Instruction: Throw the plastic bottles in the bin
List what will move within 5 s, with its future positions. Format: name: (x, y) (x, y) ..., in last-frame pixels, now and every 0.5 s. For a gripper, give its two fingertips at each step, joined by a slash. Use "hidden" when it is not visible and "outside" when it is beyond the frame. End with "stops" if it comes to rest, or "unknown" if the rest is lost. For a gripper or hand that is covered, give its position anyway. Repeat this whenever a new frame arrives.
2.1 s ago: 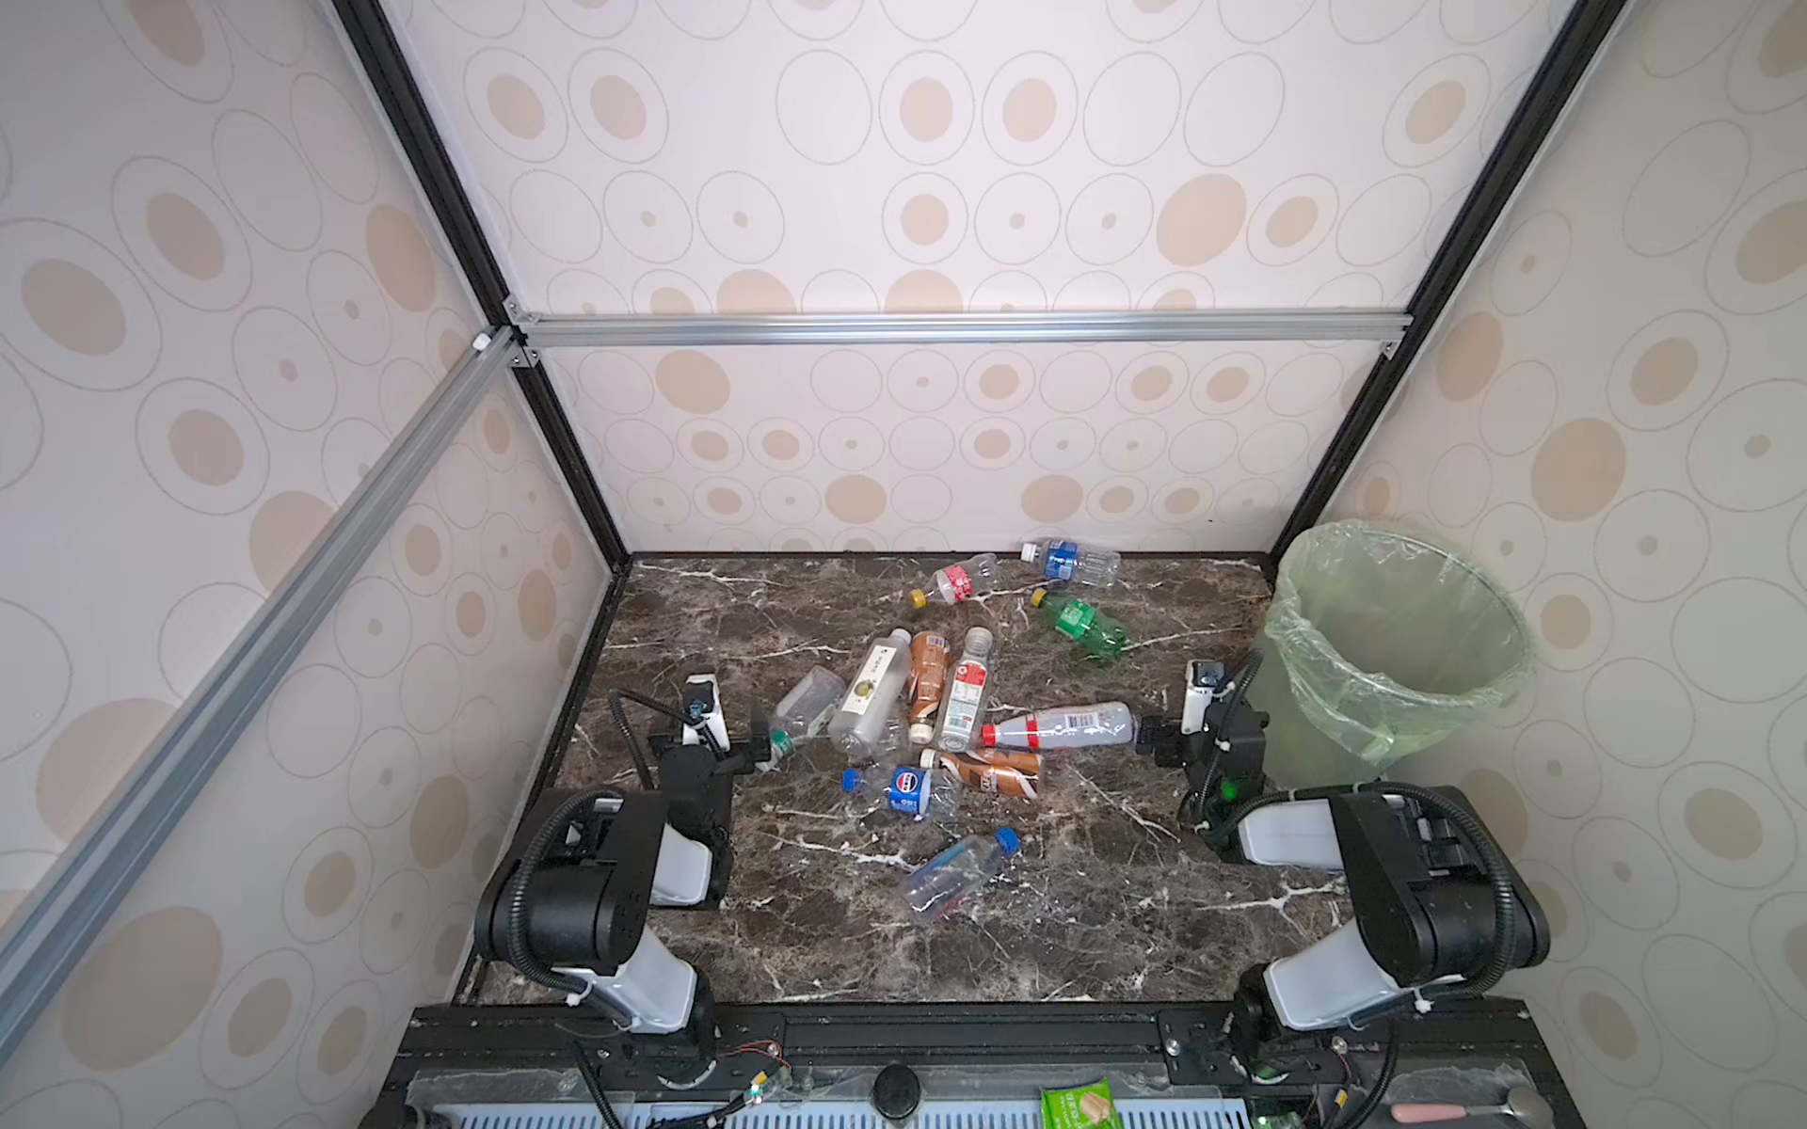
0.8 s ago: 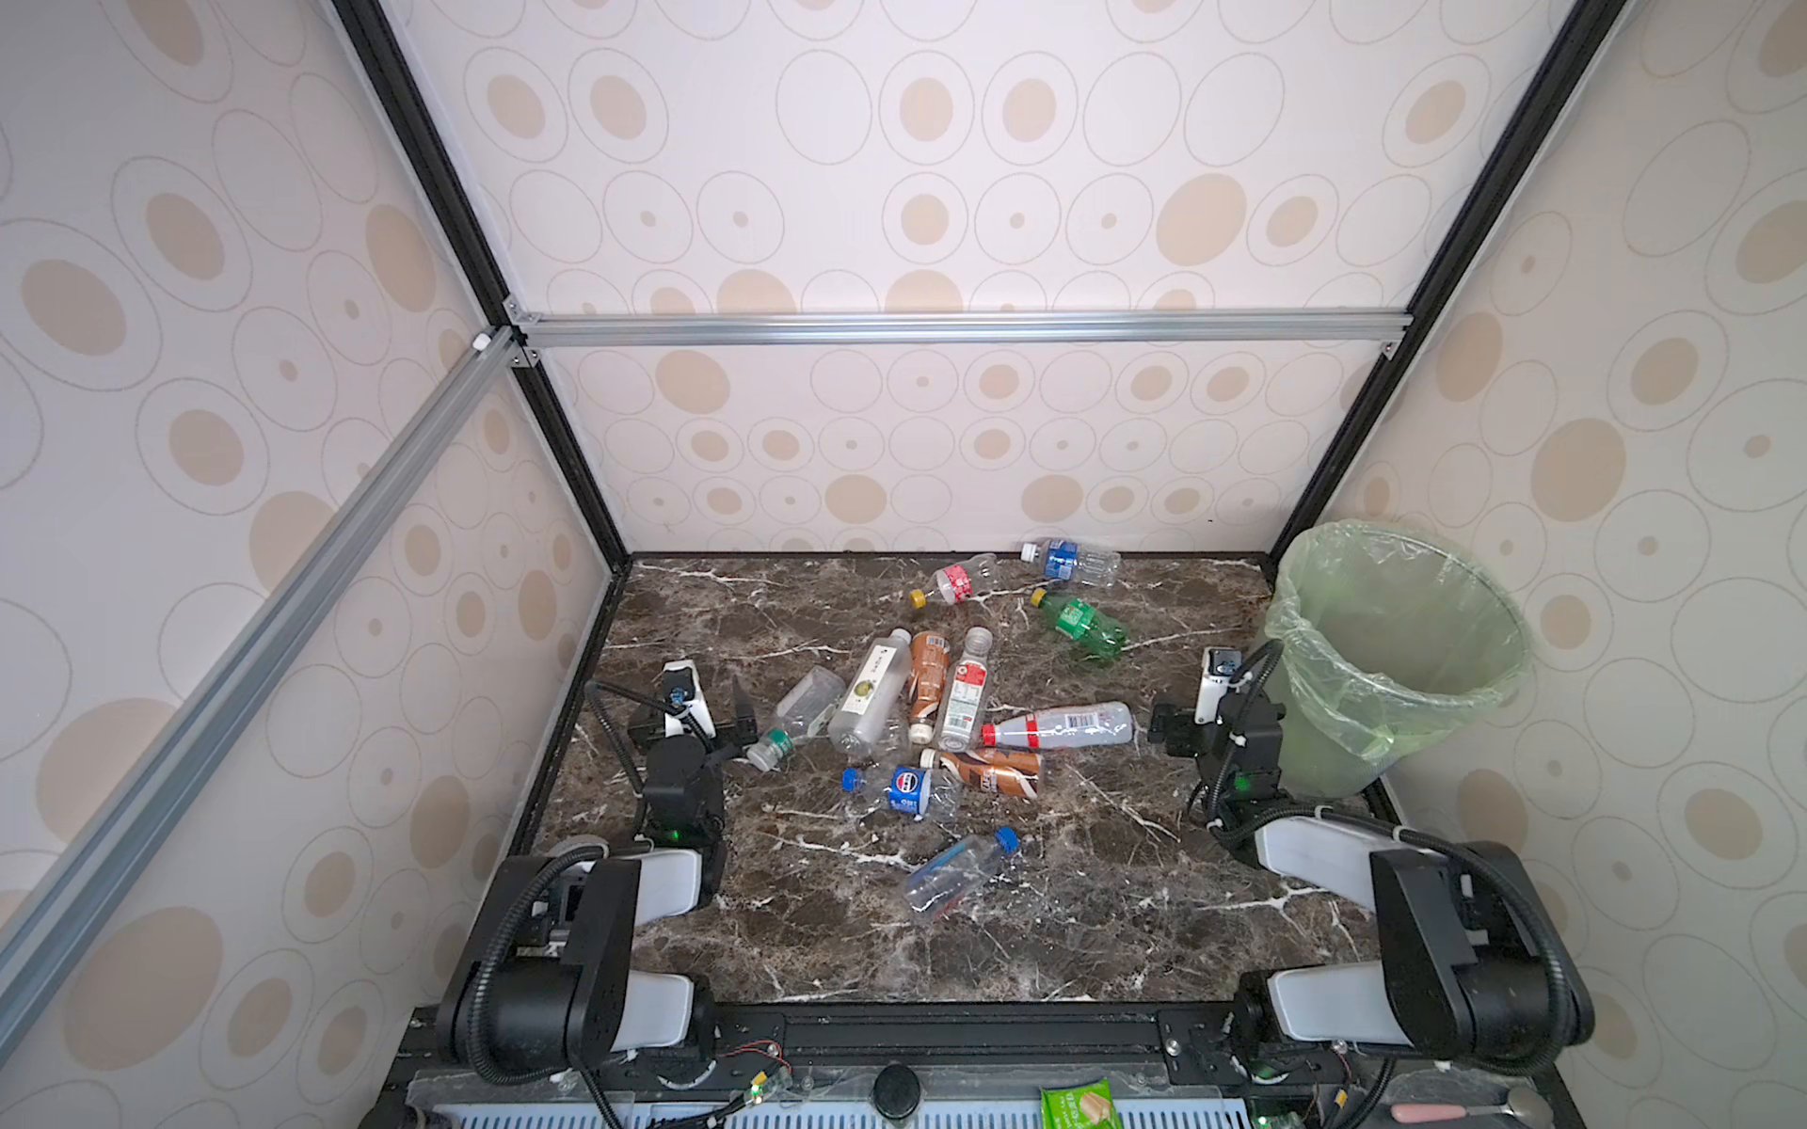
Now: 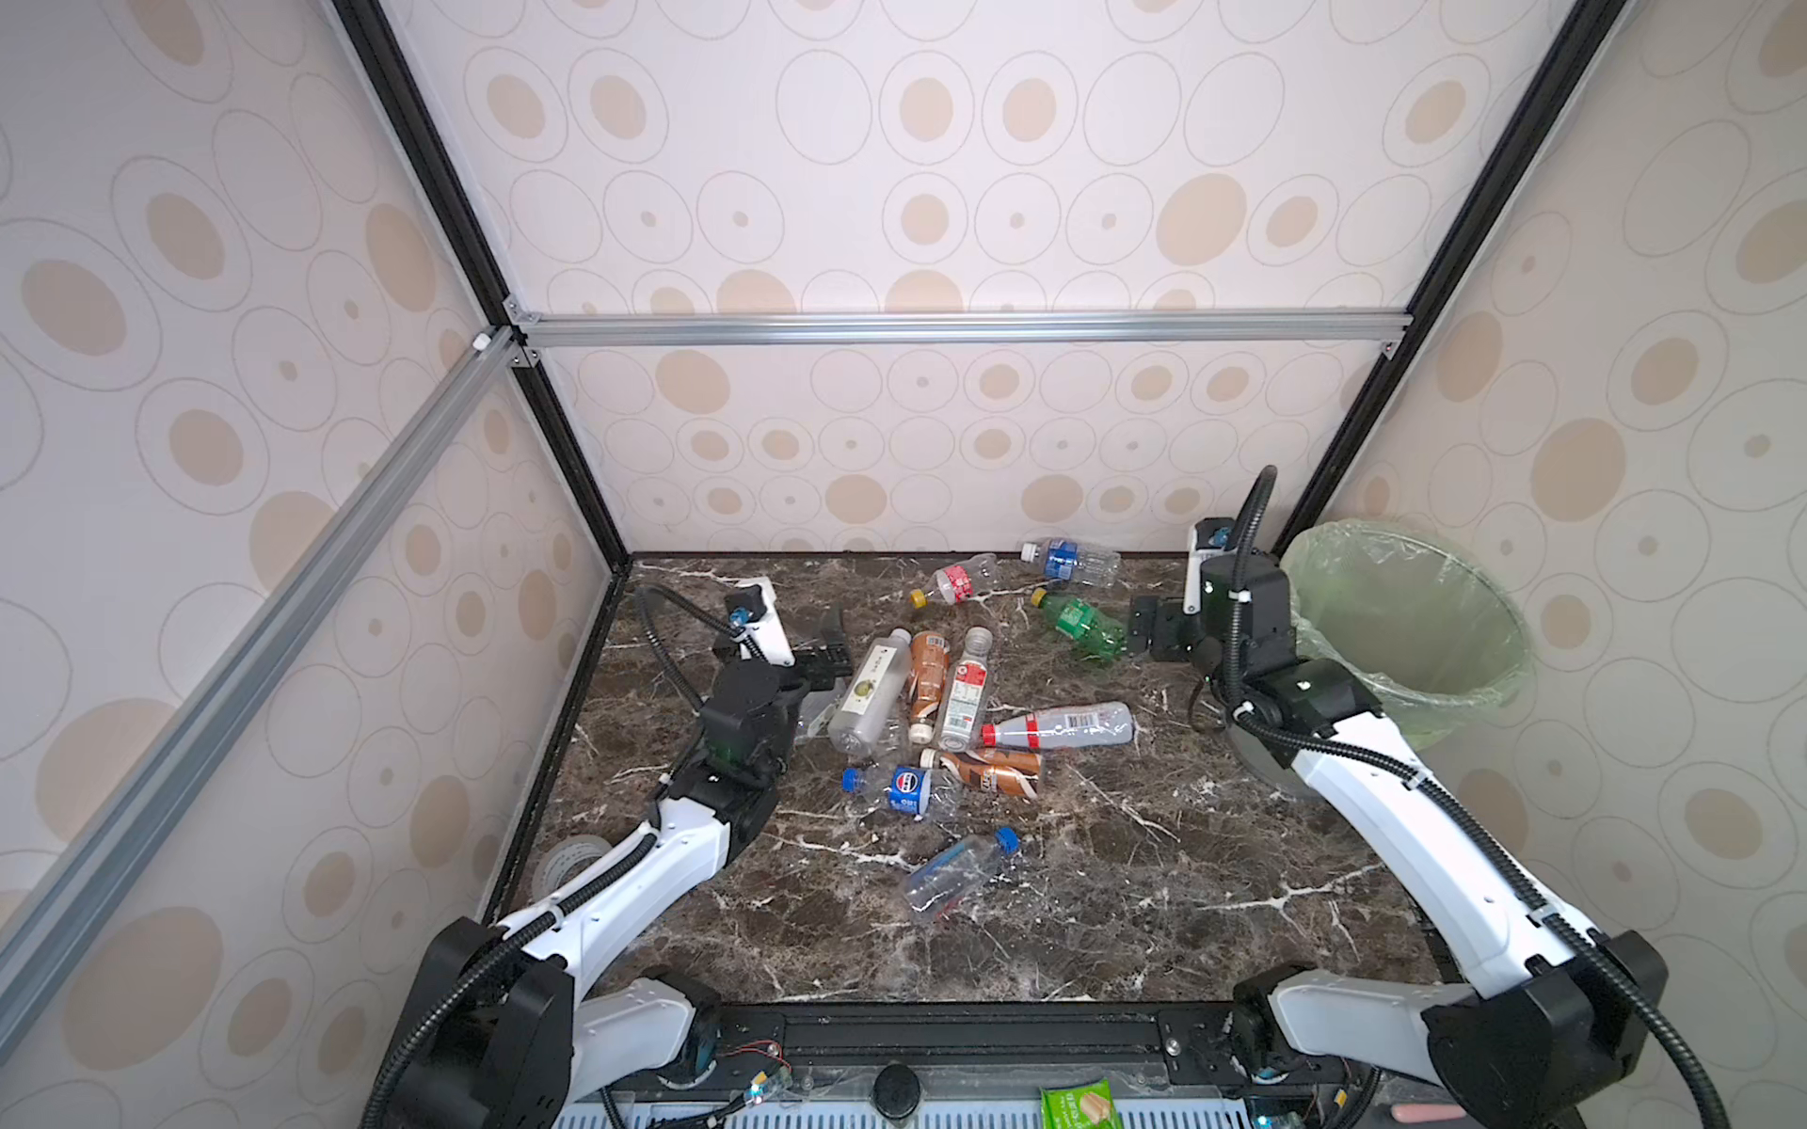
bin with green liner: (1375, 655) (1375, 655) (1375, 655) (1344, 642) (1307, 615) (1271, 596) stops
robot's left gripper: (763, 611)/(839, 603) (895, 569)/(970, 581) (928, 565)/(1002, 592) (937, 553)/(1008, 590) (931, 568)/(1001, 602) (915, 574)/(986, 603) (915, 586)/(986, 613) (915, 594)/(986, 619) (876, 594)/(949, 606) (853, 618)/(923, 620) (887, 623)/(950, 624)
robot's right gripper: (1138, 600)/(1222, 600) (1232, 593)/(1320, 595) (1248, 599)/(1300, 599) (1244, 586)/(1256, 586) (1209, 564)/(1218, 563) (1178, 553)/(1185, 551) (1164, 554)/(1210, 542) (1163, 524)/(1243, 515) (1077, 531)/(1149, 515) (1022, 601)/(1083, 572) (1040, 633)/(1093, 600)

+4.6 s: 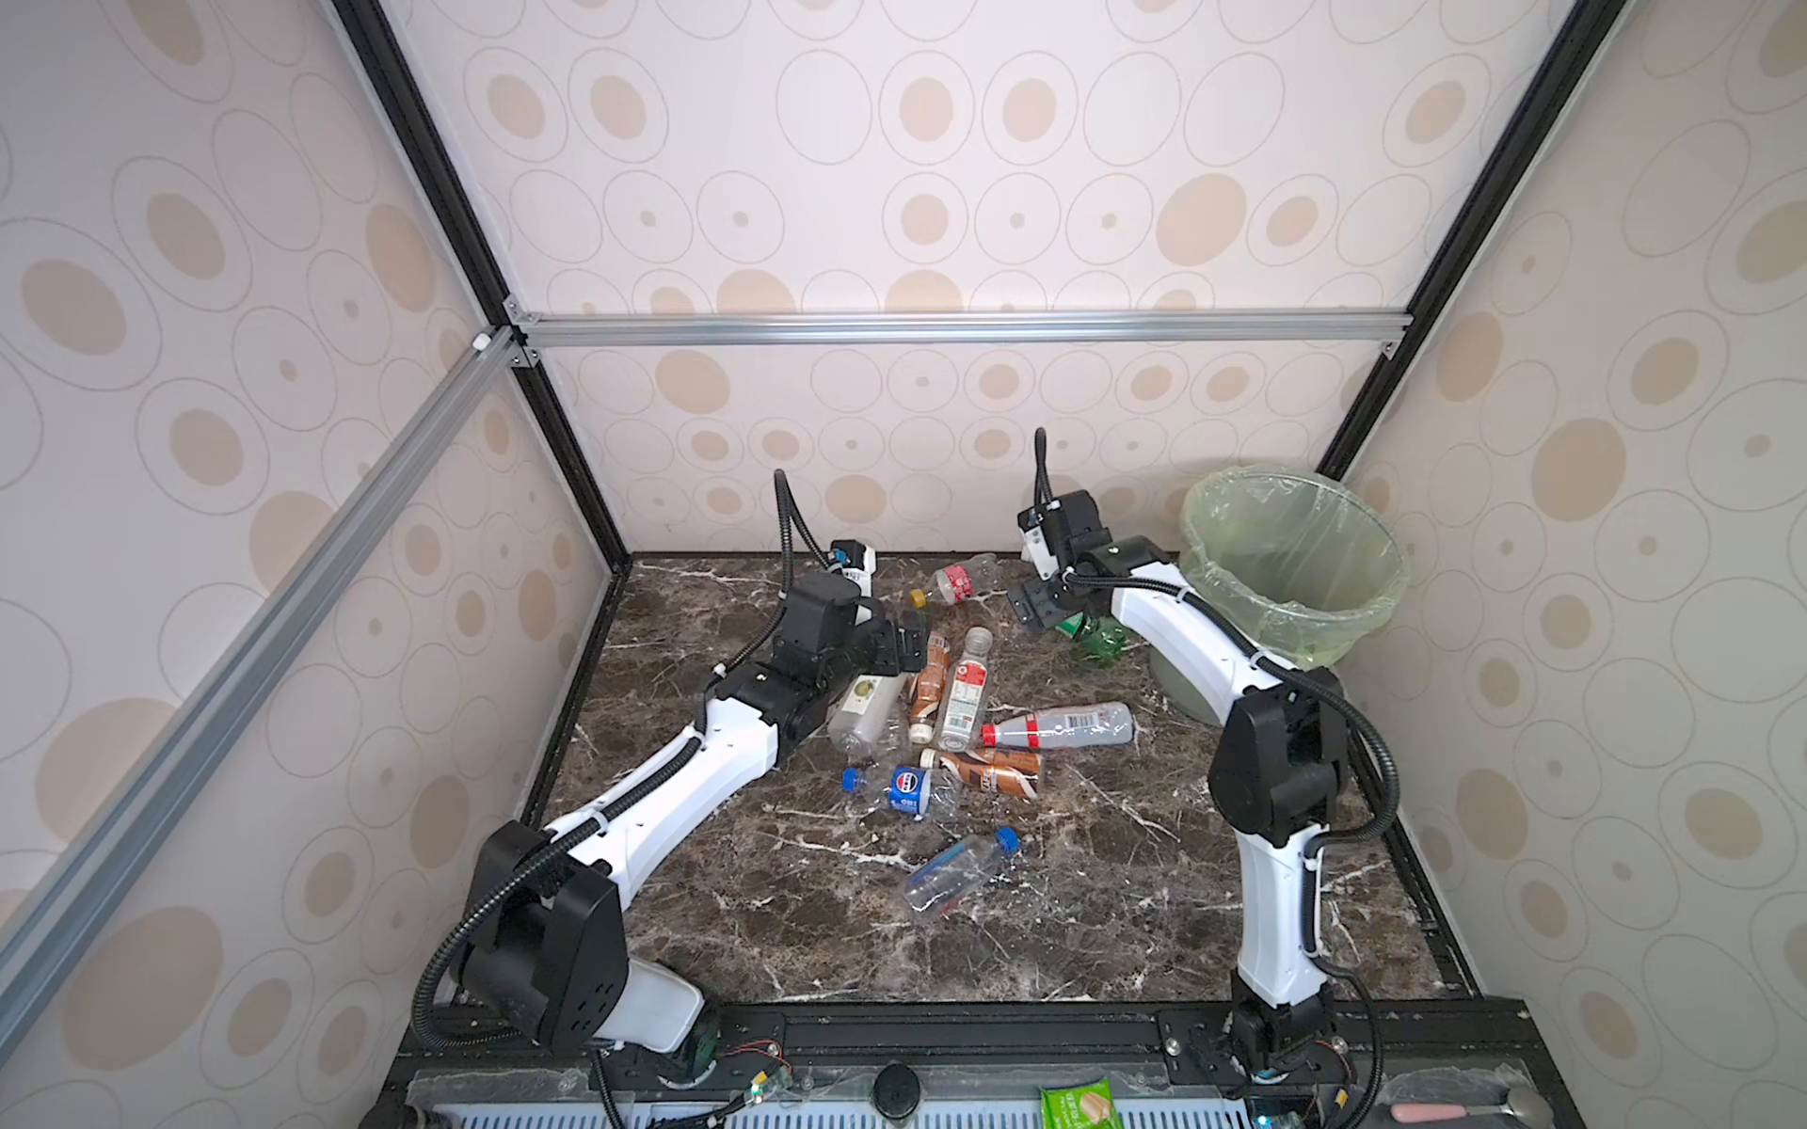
green plastic bottle with yellow cap: (1081, 624) (1084, 627) (1087, 629) (1075, 625) (1073, 616) (1109, 509) (1249, 426) (1293, 515) (1228, 652) (1215, 674) (1208, 677)
robot's left gripper: (858, 618)/(927, 619) (890, 625)/(952, 625) (900, 639)/(960, 638) (917, 632)/(973, 633) (920, 628)/(976, 630) (946, 583)/(1007, 592) (967, 516)/(1033, 533) (973, 524)/(1038, 542) (969, 537)/(1035, 553) (964, 554)/(1029, 570) (959, 565)/(1025, 580)
robot's right gripper: (1025, 610)/(1084, 580) (1041, 637)/(1093, 605) (1055, 639)/(1098, 610) (1061, 644)/(1090, 624) (1059, 639)/(1091, 625) (1072, 543)/(1112, 532) (1224, 440)/(1285, 435) (1297, 478)/(1371, 484) (1277, 487)/(1384, 496) (1185, 549)/(1254, 543) (1171, 555)/(1196, 551)

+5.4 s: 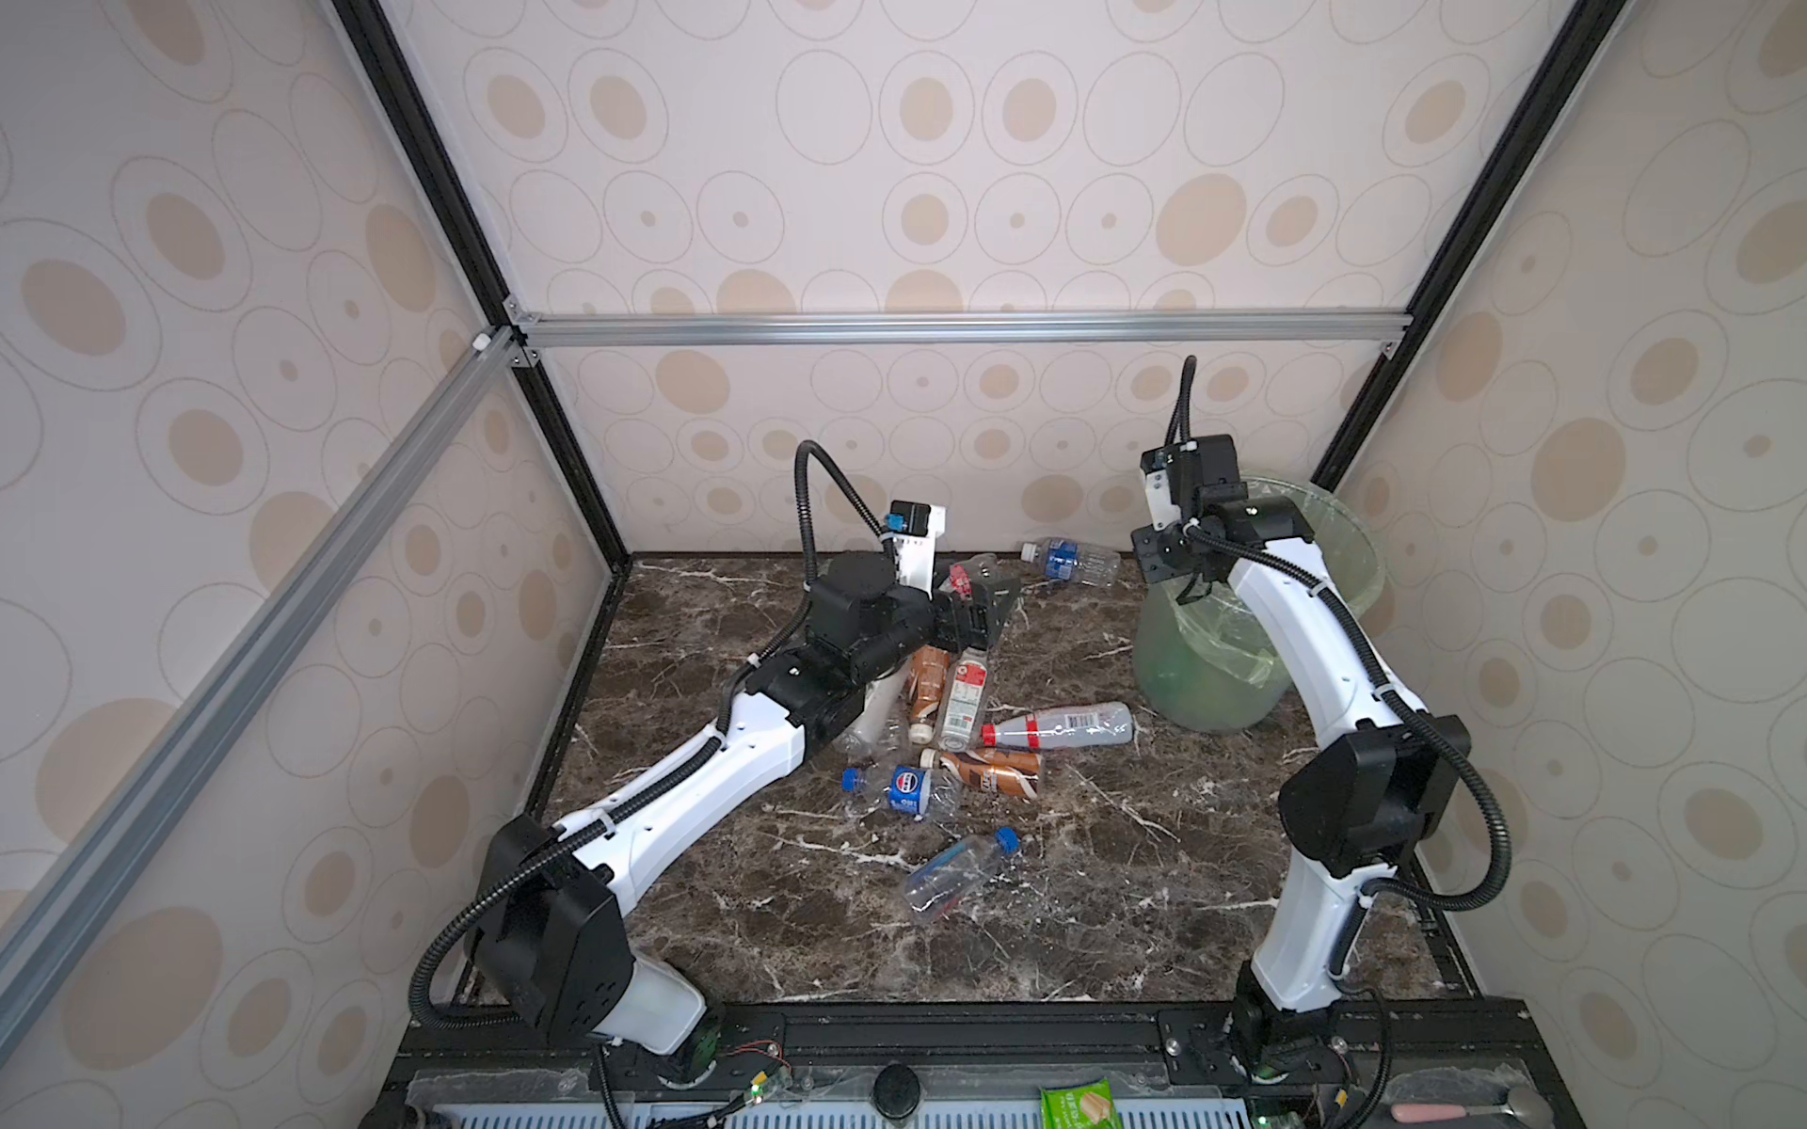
robot's left gripper: (952, 569)/(1018, 584) (948, 573)/(1015, 588) (945, 576)/(1012, 591) (928, 588)/(996, 601) (876, 612)/(940, 614) (875, 616)/(936, 615) stops
robot's right gripper: (1155, 553)/(1164, 551) (1138, 548)/(1145, 545) (1126, 549)/(1168, 530) (1070, 505)/(1145, 471) (992, 527)/(1056, 507) (990, 562)/(1048, 545) (1024, 550)/(1083, 540) (1027, 562)/(1085, 552) (1042, 566)/(1099, 558) (1031, 582)/(1087, 572) (1028, 544)/(1086, 540)

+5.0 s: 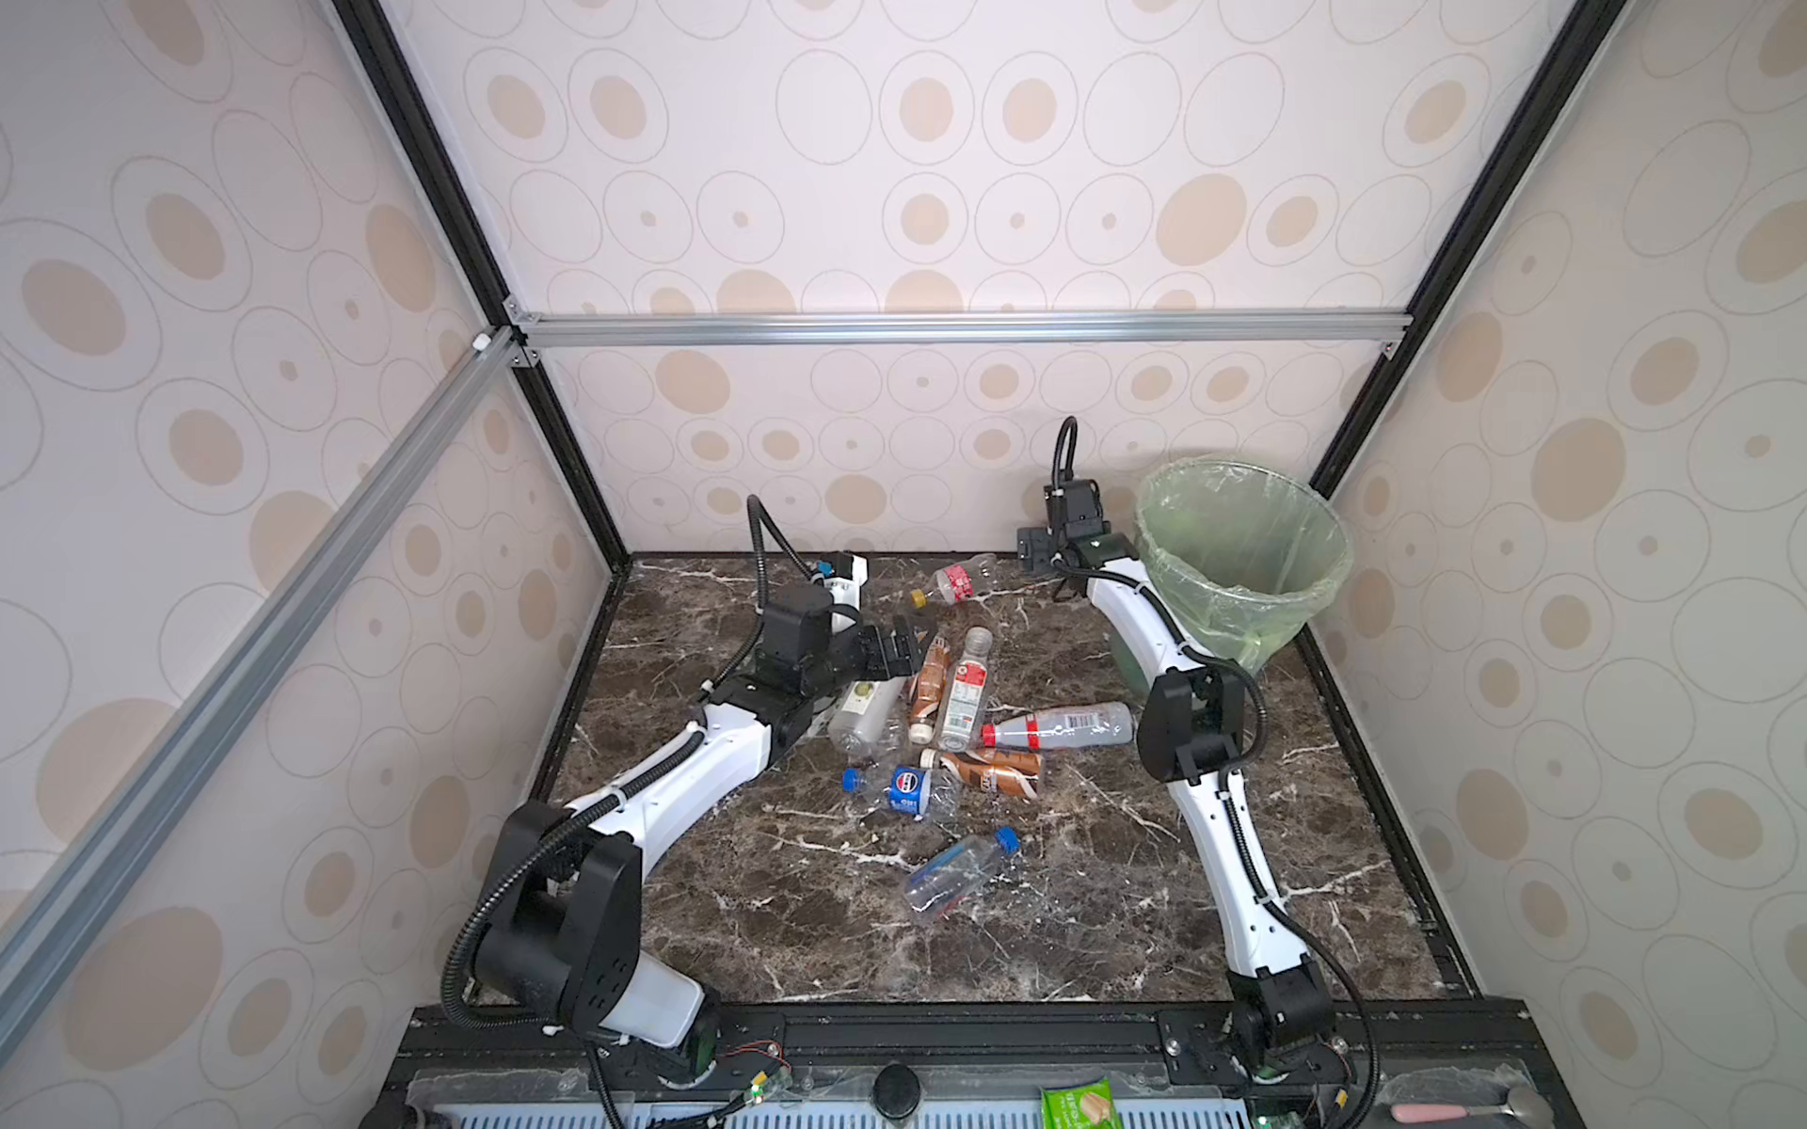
green plastic bottle with yellow cap: (1177, 660) (1180, 660) (1194, 660) (1215, 660) stops
bin with green liner: (1231, 576) (1233, 576) (1252, 576) (1277, 576) stops
robot's right gripper: (1028, 544)/(1086, 540) (1042, 551)/(1101, 549) (1067, 556)/(1125, 558) (1078, 537)/(1133, 545) (1066, 545)/(1117, 555) (1073, 536)/(1122, 549) (1064, 537)/(1110, 553) (1044, 545)/(1090, 558) (1025, 542)/(1072, 550) (1054, 520)/(1104, 529) (1040, 532)/(1088, 540)

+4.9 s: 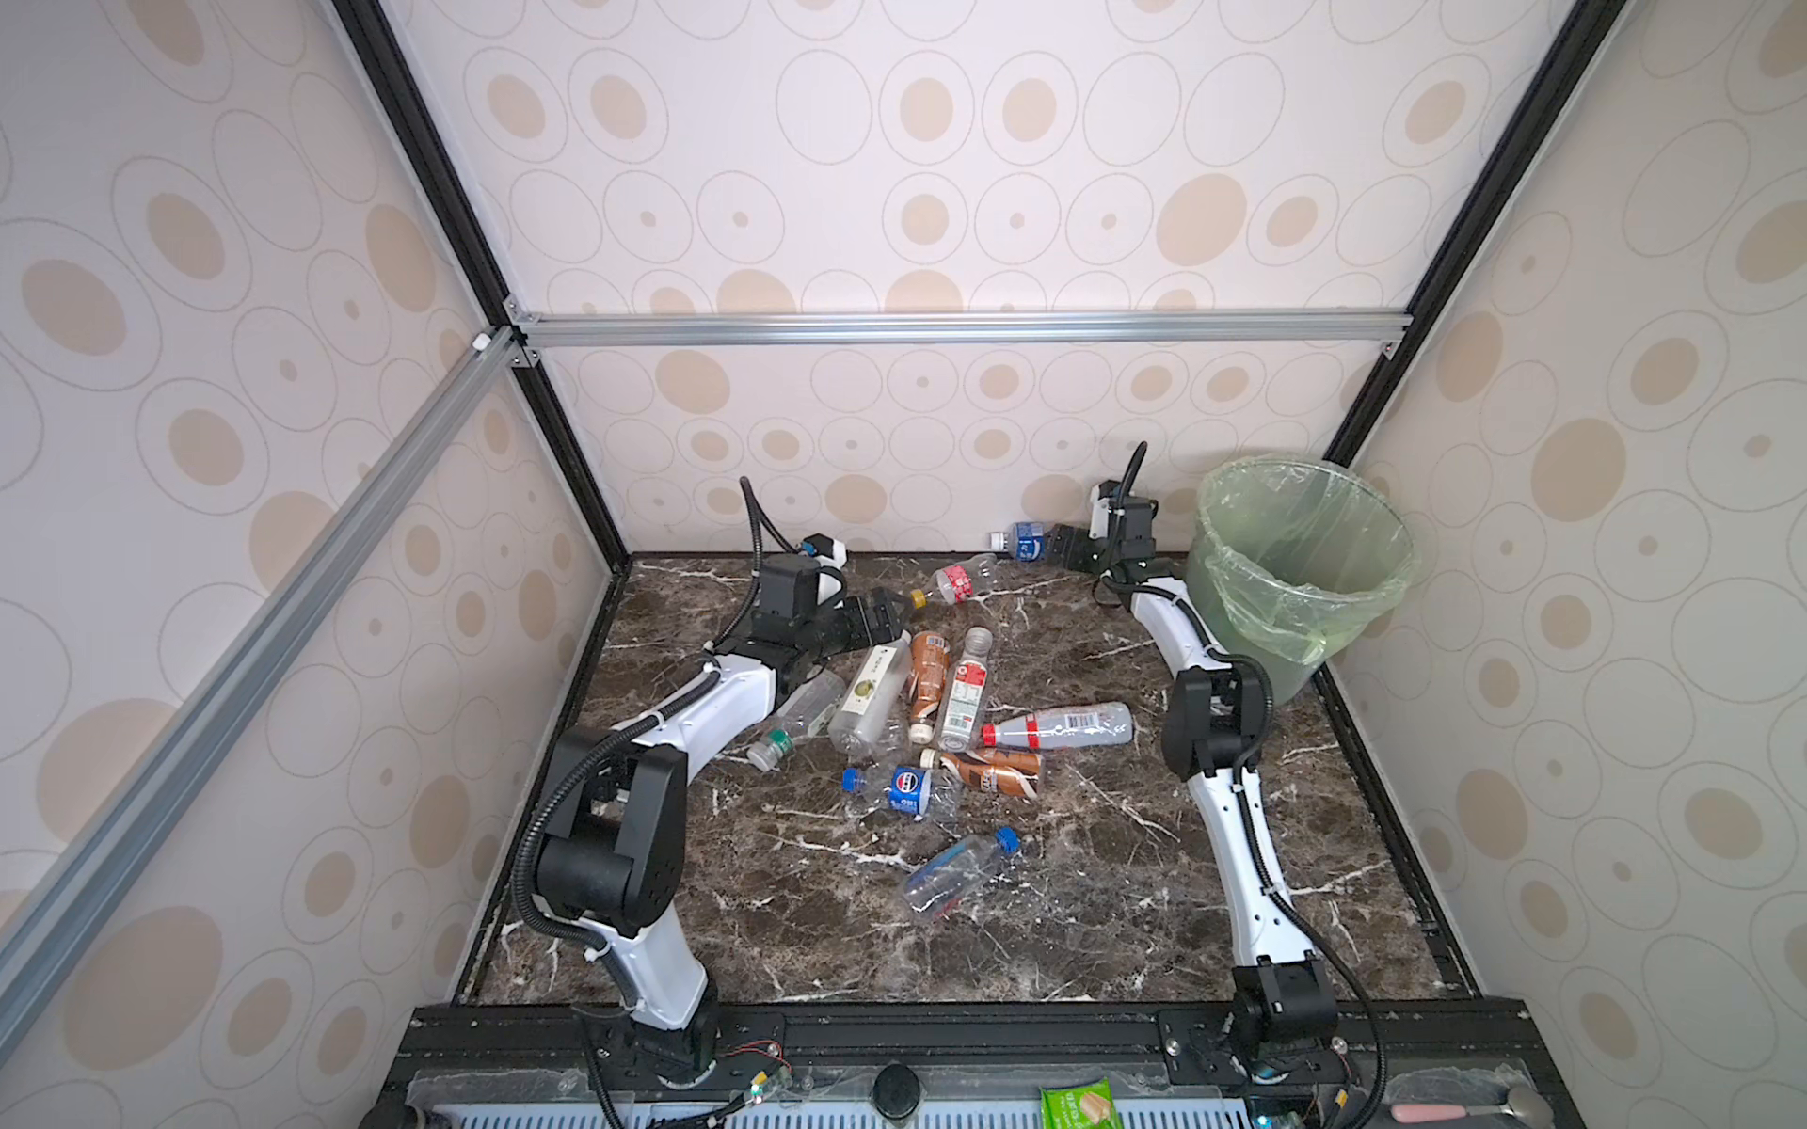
blue-label bottle with white cap: (1039, 542) (1033, 542) (1036, 542) (1045, 542) (1029, 542) (1005, 542) (1005, 542) (1005, 542) (999, 542) (983, 542) (971, 542)
robot's left gripper: (855, 617)/(908, 605) (855, 618)/(908, 605) (856, 619)/(908, 606) (856, 619)/(909, 606) (857, 623)/(909, 610) (857, 623)/(909, 610) (854, 622)/(906, 608) (873, 575)/(922, 563) (913, 569)/(946, 552) (913, 541)/(945, 526) (901, 558)/(933, 541)
robot's right gripper: (1043, 536)/(1090, 545) (1031, 524)/(1078, 532) (1032, 529)/(1079, 537) (1045, 528)/(1092, 539) (1032, 521)/(1078, 532) (1001, 553)/(1043, 563) (1010, 522)/(1056, 533) (1022, 524)/(1065, 538) (1009, 528)/(1050, 541) (983, 531)/(1023, 542) (973, 544)/(1013, 555)

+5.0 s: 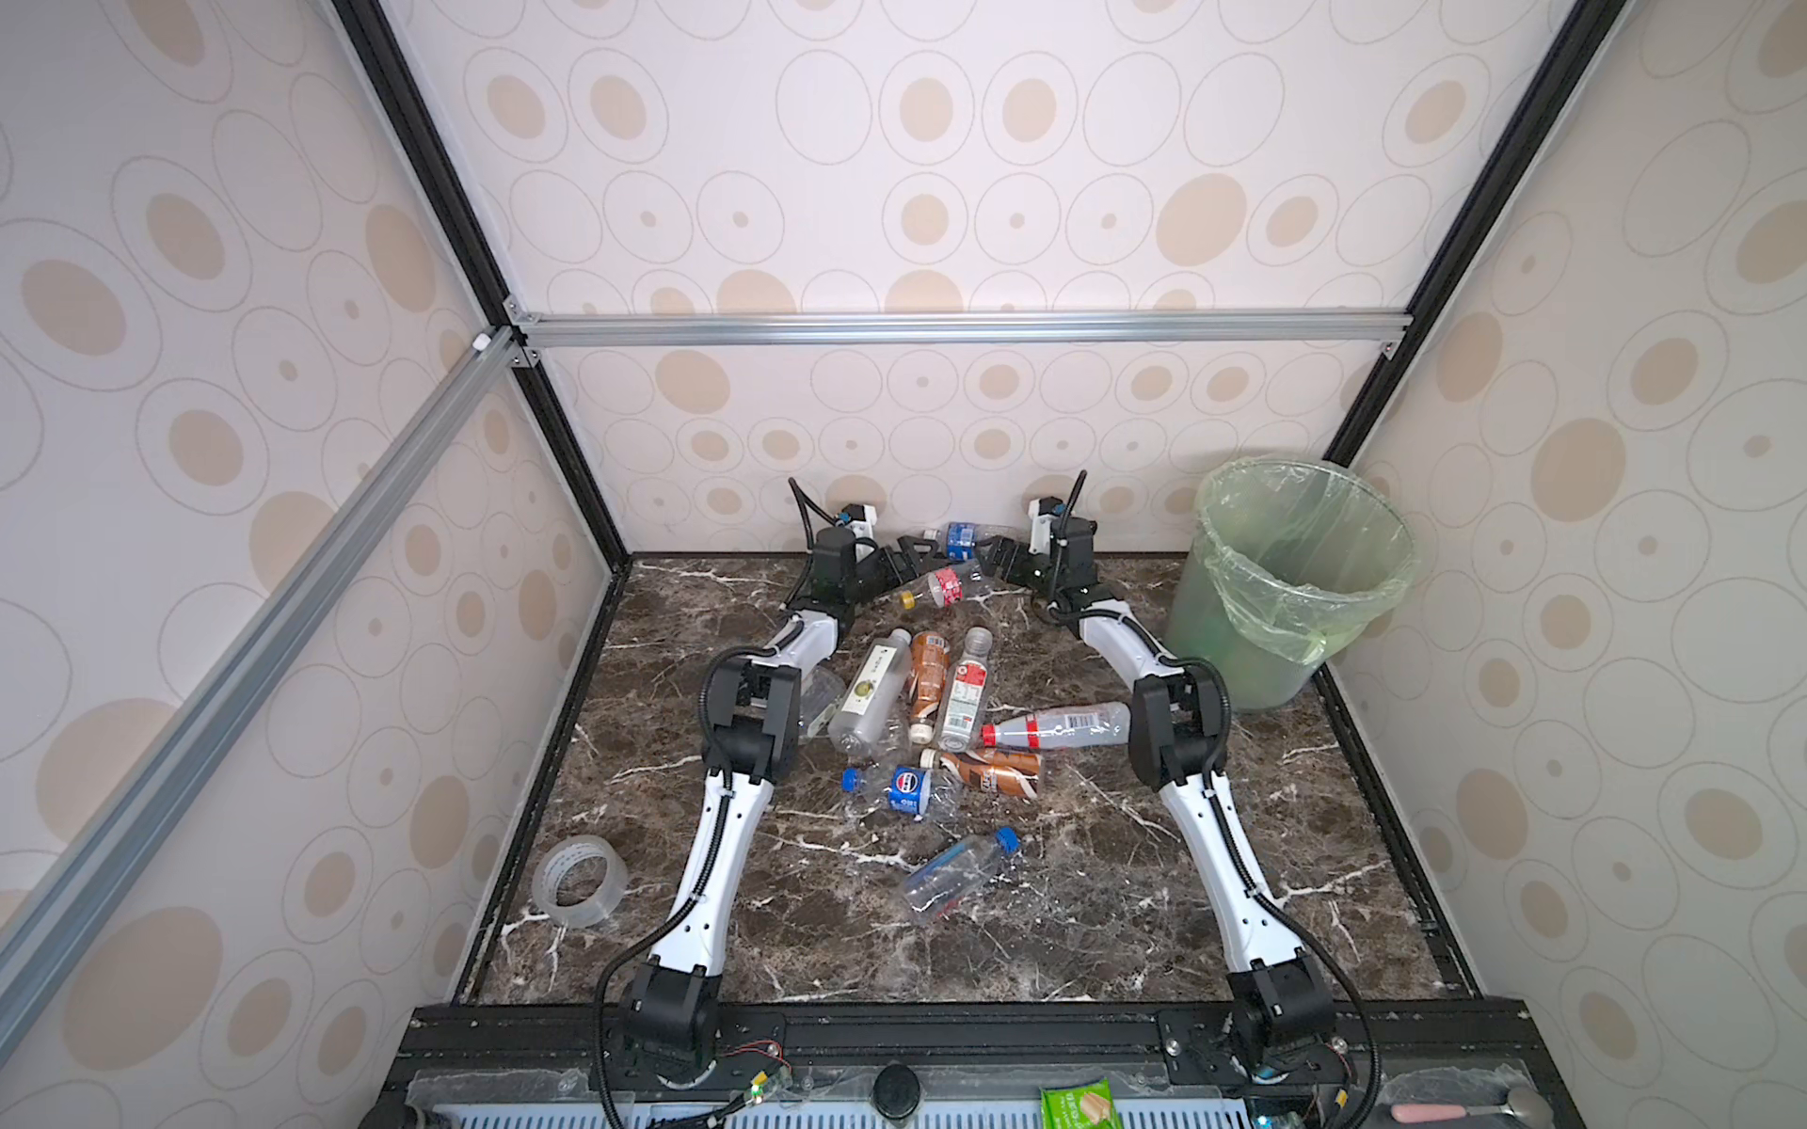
blue-label bottle with white cap: (971, 542) (971, 542) (974, 542) (960, 542) (930, 542) stops
robot's left gripper: (901, 558)/(933, 541) (900, 558)/(932, 541) (899, 561)/(932, 545) (895, 555)/(929, 540) (875, 551)/(909, 535) (863, 549)/(897, 532) (858, 555)/(891, 538) (857, 535)/(890, 518) stops
robot's right gripper: (973, 544)/(1013, 555) (982, 514)/(1022, 526) (981, 526)/(1022, 538) (962, 534)/(1002, 544) (923, 547)/(963, 553) (920, 542)/(959, 549) (953, 510)/(993, 521) (926, 539)/(966, 548) stops

